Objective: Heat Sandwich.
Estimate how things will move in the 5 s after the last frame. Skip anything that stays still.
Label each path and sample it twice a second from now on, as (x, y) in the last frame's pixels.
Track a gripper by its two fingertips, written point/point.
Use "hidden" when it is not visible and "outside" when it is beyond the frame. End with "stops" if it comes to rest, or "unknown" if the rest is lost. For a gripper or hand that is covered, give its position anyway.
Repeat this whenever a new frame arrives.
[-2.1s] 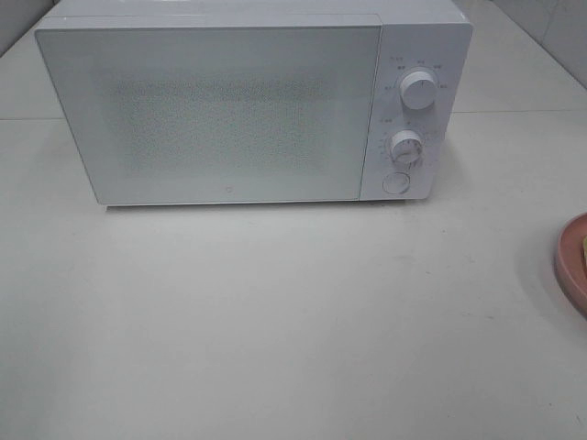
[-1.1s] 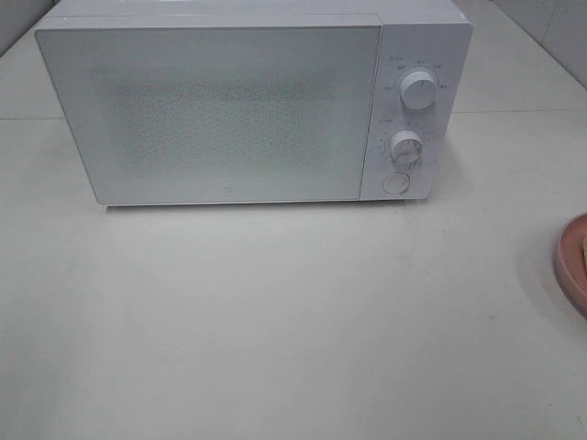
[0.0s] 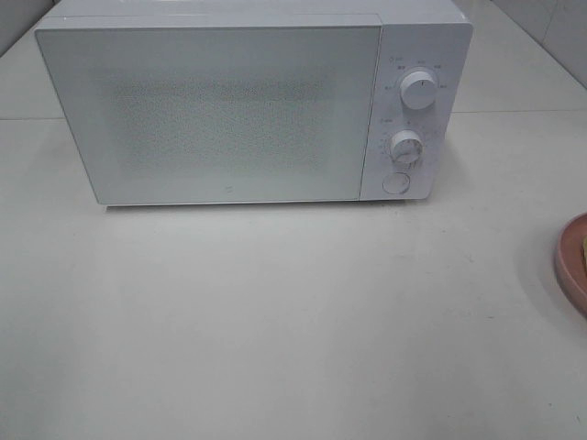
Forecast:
black robot gripper: outside outside outside outside outside (439, 201)/(444, 201) (442, 191)/(446, 192) (455, 186)/(458, 190) (453, 195)/(455, 200) (433, 206)/(434, 211) (406, 199)/(407, 204)

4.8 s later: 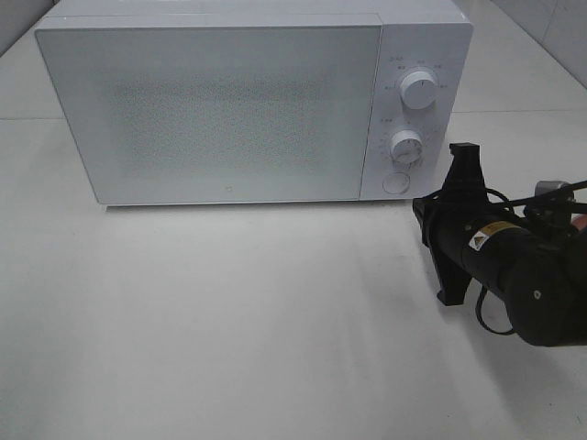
white microwave door: (218, 114) (218, 114) (218, 114) (218, 117) (213, 133) (172, 184) (143, 203) (138, 205) stops
black robot gripper: (416, 202)/(417, 207) (391, 194)/(392, 200) (397, 182)/(397, 187) (395, 181)/(395, 186) (393, 181)/(393, 185) (393, 181)/(393, 185) (393, 181)/(393, 186) (400, 195)/(401, 200) (411, 217)/(412, 223) (422, 239)/(424, 245) (433, 258)/(438, 265)

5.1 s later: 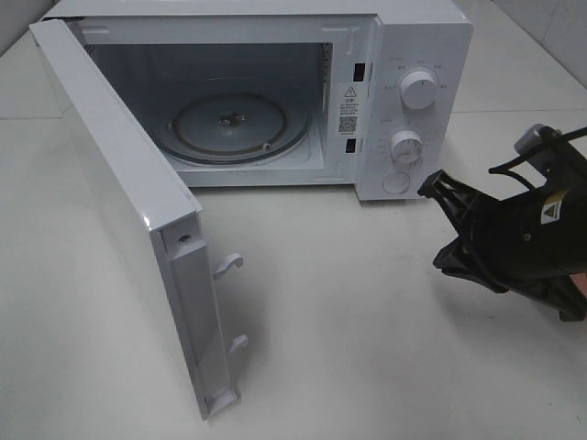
black robot gripper: (435, 262)/(441, 269) (480, 293)/(486, 298) (495, 275)/(505, 284) (522, 277)/(550, 275) (545, 286)/(585, 269) (529, 299)/(578, 279) (520, 303)/(576, 280) (543, 300)/(577, 284) (565, 297)/(578, 287) (567, 298)/(578, 288) (572, 298)/(582, 289)

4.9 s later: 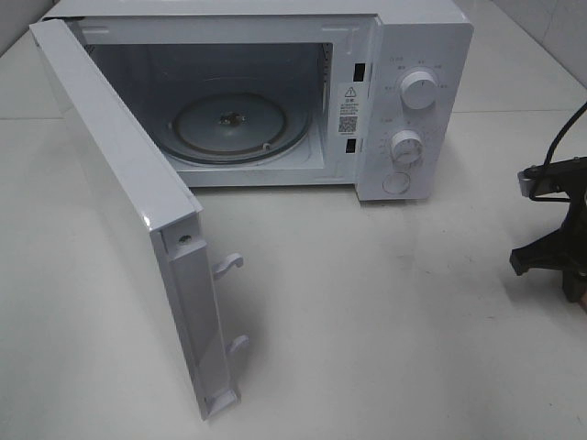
pink plate with sandwich: (585, 266) hidden hidden hidden hidden hidden (583, 194) (573, 198) (549, 214) (518, 226) (475, 228)
black robot gripper: (571, 300)/(581, 290) (579, 292)/(584, 284) (583, 286)/(585, 278) (583, 279)/(585, 271) (581, 270)/(585, 263) (578, 264)/(584, 255) (573, 258)/(581, 246) (566, 259)/(573, 244) (551, 272)/(558, 254) (532, 285)/(539, 265) (506, 286)/(510, 265)

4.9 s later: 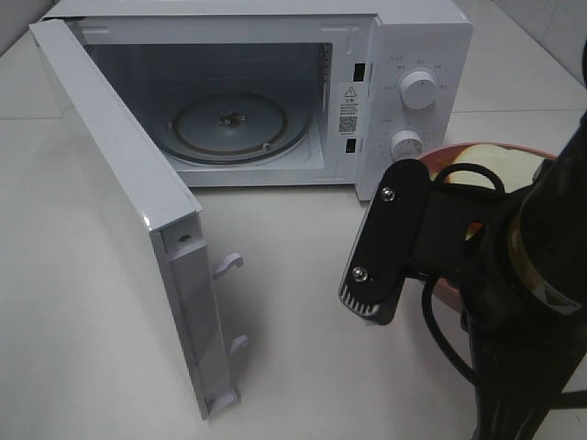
pink plate with sandwich: (486, 230) (429, 221) (406, 212) (383, 203) (367, 198) (352, 196) (329, 195) (300, 186) (265, 164) (238, 149) (220, 138)
black robot gripper: (514, 289)/(518, 268) (473, 277)/(477, 257) (458, 262)/(463, 243) (443, 248)/(449, 229) (433, 234)/(439, 216) (424, 224)/(430, 207) (402, 222)/(408, 205) (369, 211)/(374, 194) (326, 186)/(332, 171) (293, 171)/(298, 157) (267, 161)/(271, 147)

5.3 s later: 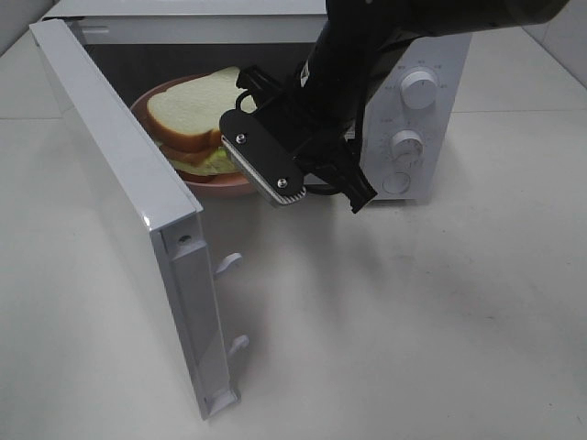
pink plate with sandwich: (211, 133) (202, 124) (199, 116) (201, 111) (208, 111) (214, 113) (220, 116) stops
black robot gripper: (253, 156)/(258, 143) (237, 148)/(241, 136) (227, 141)/(231, 129) (223, 137)/(227, 126) (226, 138)/(228, 127) (230, 143)/(232, 127) (234, 148)/(236, 128) (240, 151)/(242, 119) (255, 155)/(257, 110) (282, 160)/(286, 105) (305, 163)/(310, 101)

